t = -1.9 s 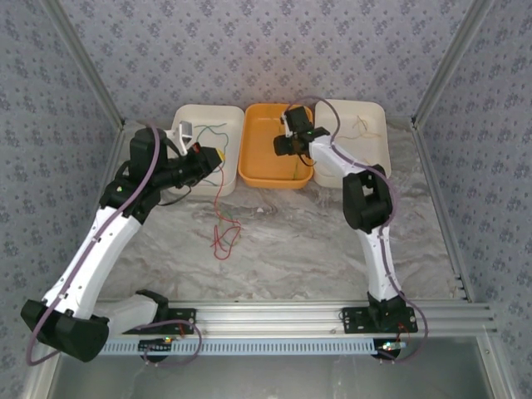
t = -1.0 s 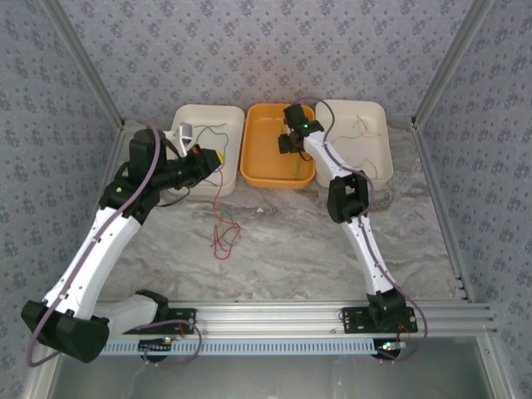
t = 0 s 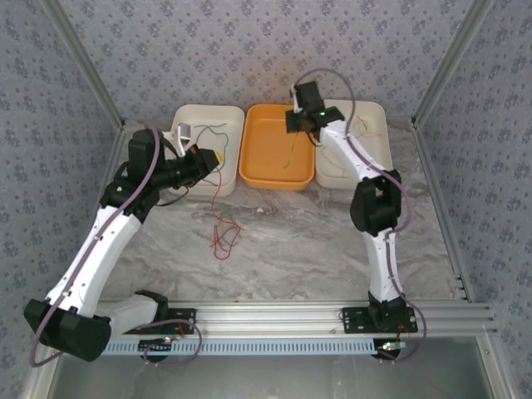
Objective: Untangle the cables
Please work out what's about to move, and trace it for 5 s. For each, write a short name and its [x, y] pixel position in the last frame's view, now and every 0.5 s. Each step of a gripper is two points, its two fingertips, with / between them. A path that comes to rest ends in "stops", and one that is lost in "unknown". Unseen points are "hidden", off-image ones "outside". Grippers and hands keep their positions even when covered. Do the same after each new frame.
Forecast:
short red cable: [219, 204] [230, 187] [241, 169] [255, 158] [276, 160] [284, 160] stops
long red cable: [224, 242] [224, 242] [224, 242] [224, 242] [224, 242] [224, 242] [224, 242] [225, 243] [227, 239] [231, 214] [254, 211]
yellow cable: [293, 150] [315, 150] [338, 150] [352, 148] [354, 142] stops
robot's left gripper: [221, 159]/[221, 158] [228, 154]/[229, 153] [242, 126]/[242, 126] [259, 107]/[259, 107] [282, 118]/[283, 116] [272, 130]/[284, 119] [214, 167]/[228, 158] [197, 225]/[210, 217] [203, 225]/[215, 218] [194, 212]/[207, 204] [222, 217]/[232, 212]
robot's right gripper: [296, 119]/[296, 119] [352, 112]/[352, 112] [355, 137]/[358, 138] [349, 124]/[360, 128] [339, 140]/[352, 143] [328, 154]/[342, 156] [268, 212]/[281, 209] [235, 230]/[246, 231] [238, 225]/[238, 225] [244, 190]/[244, 190] [264, 189]/[264, 189]

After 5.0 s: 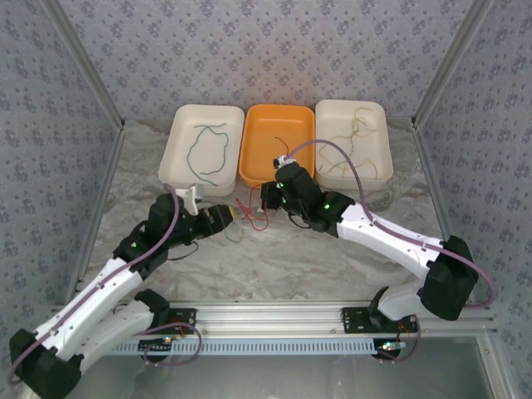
long red cable: [254, 211] [254, 220] [253, 222] [252, 221] [271, 228] [289, 236] [290, 238] [290, 235] [288, 233] [285, 231] [279, 216]
robot's left gripper: [223, 217]/[233, 212] [230, 213]/[242, 206] [236, 206]/[236, 206] [222, 200]/[222, 200] [204, 196]/[222, 190] [252, 211]/[264, 226] [276, 227]/[285, 242] [280, 226]/[290, 240] [280, 218]/[291, 232] [284, 216]/[290, 222] [282, 206]/[282, 206]
robot's right gripper: [264, 189]/[264, 189] [262, 197]/[262, 197] [265, 203]/[265, 203] [280, 217]/[280, 217] [267, 195]/[268, 195] [292, 206]/[292, 206] [285, 209]/[286, 209] [286, 206]/[287, 206] [285, 202]/[285, 201] [286, 201]/[286, 201] [299, 202]/[310, 198]

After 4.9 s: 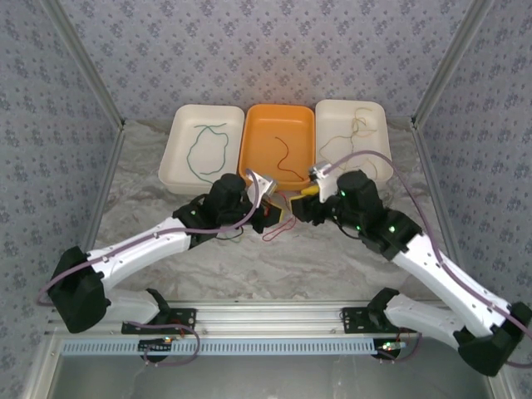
long red cable: [280, 219] [274, 202] [268, 200] [262, 198] [273, 189] [291, 174] [305, 158] [306, 150] [301, 140] [296, 130] [287, 128]
robot's left gripper: [283, 212]/[284, 212] [277, 197]/[277, 197] [276, 196]/[277, 196] [264, 184]/[264, 184] [266, 196]/[267, 196] [278, 224]/[279, 224] [282, 225]/[283, 225] [287, 224]/[287, 224] [286, 217]/[286, 217] [275, 202]/[276, 202] [263, 175]/[263, 175]
robot's right gripper: [291, 200]/[302, 193] [287, 204]/[295, 205] [279, 199]/[285, 201] [273, 200]/[273, 200] [287, 179]/[287, 179] [306, 123]/[306, 123] [342, 75]/[342, 75] [348, 68]/[348, 67] [355, 64]/[355, 64] [346, 52]/[346, 52] [325, 41]/[326, 41]

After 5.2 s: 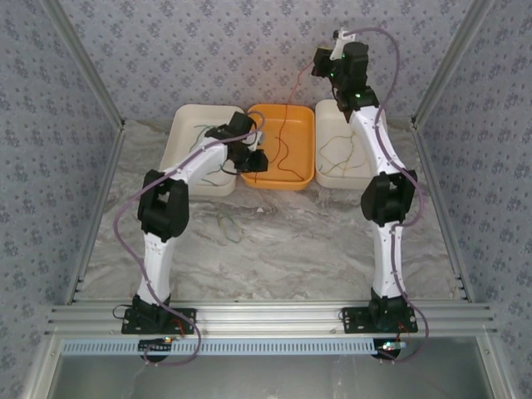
short red cable: [284, 160] [284, 160] [284, 160] [284, 160] [283, 162] [280, 167] [280, 168] [279, 172] [279, 177] stops
long red cable: [282, 131] [265, 145] [279, 151] [277, 136] [275, 95] [270, 129] [277, 142] [278, 147] [279, 158] [274, 145] [274, 145]
robot's left gripper: [261, 170]/[265, 170] [258, 168]/[268, 167] [254, 155]/[266, 154] [231, 168]/[245, 165] [205, 179]/[220, 176] [200, 191]/[215, 189] [202, 197]/[216, 194] [203, 197]/[217, 195] [206, 199]/[220, 197] [204, 206]/[218, 203] [205, 196]/[218, 192]
robot's right gripper: [319, 50]/[319, 50] [308, 94]/[308, 94] [321, 89]/[321, 89] [303, 54]/[303, 54] [309, 37]/[310, 37] [295, 85]/[296, 85] [287, 99]/[287, 99] [287, 113]/[289, 113] [273, 122]/[293, 122] [278, 96]/[301, 99] [279, 125]/[292, 127]

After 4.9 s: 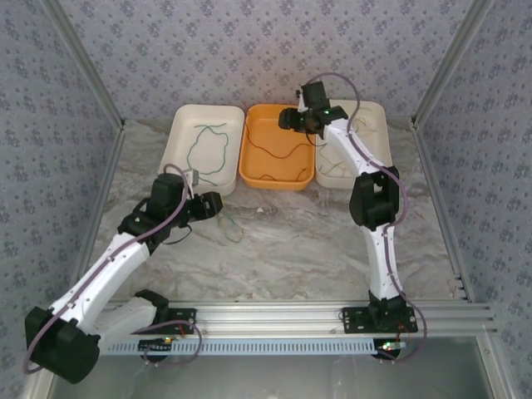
long red cable: [274, 145] [274, 145] [274, 145] [274, 145] [273, 145] [269, 143] [268, 148] [266, 153] [265, 156] [265, 155] [266, 151]
robot's left gripper: [205, 203]/[219, 199] [205, 169]/[215, 163] [194, 175]/[203, 169] [193, 180]/[203, 174] [193, 182]/[202, 176] [194, 186]/[203, 181] [194, 188]/[204, 182] [195, 188]/[204, 182] [194, 187]/[204, 182] [196, 208]/[207, 201] [217, 236]/[230, 230]
robot's right gripper: [283, 121]/[298, 124] [263, 117]/[278, 125] [242, 92]/[255, 103] [234, 114]/[253, 109] [254, 104]/[258, 104] [275, 107]/[276, 107] [292, 118]/[292, 118] [286, 134]/[288, 136] [280, 117]/[289, 123] [273, 131]/[285, 133] [259, 216]/[271, 212]

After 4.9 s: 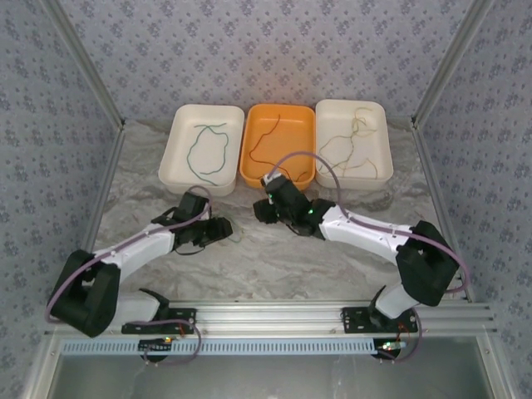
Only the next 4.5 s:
thin green cable: [229, 227] [228, 227] [245, 220] [253, 225] [257, 221] [262, 216] [264, 204] [261, 200] [259, 205] [257, 202]
thin yellow cable: [231, 231] [229, 230] [247, 224] [255, 227] [259, 225] [267, 219] [271, 207] [264, 204] [260, 211] [258, 207]
robot's left gripper: [216, 236]/[229, 231] [223, 230]/[223, 230] [241, 218]/[241, 218] [252, 226]/[252, 226] [252, 222]/[252, 222] [247, 217]/[247, 217] [247, 223]/[253, 213] [225, 194]/[231, 178] [254, 195]/[263, 181] [249, 204]/[254, 188]
robot's right gripper: [259, 205]/[270, 202] [261, 216]/[273, 212] [263, 216]/[276, 210] [261, 210]/[268, 208] [274, 209]/[275, 209] [301, 204]/[301, 204] [302, 180]/[303, 180] [286, 181]/[286, 181] [264, 196]/[265, 196] [260, 190]/[260, 190]

